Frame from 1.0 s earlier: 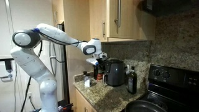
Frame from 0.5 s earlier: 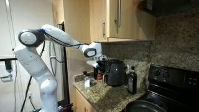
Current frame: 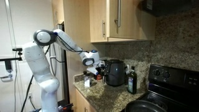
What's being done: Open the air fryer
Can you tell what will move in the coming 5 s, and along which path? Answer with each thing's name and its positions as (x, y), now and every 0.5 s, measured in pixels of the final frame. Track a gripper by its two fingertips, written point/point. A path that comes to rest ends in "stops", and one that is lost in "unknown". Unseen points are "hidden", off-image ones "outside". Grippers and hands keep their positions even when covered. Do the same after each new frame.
robot gripper: (105, 77)/(101, 75) (106, 77)/(102, 75) (108, 77)/(104, 76) (107, 77)/(104, 75) (107, 77)/(105, 76) (107, 77)/(105, 77) (106, 77)/(105, 77) (105, 78)/(103, 77) (104, 78)/(102, 77) (101, 80)/(99, 79) (98, 83)/(94, 81)

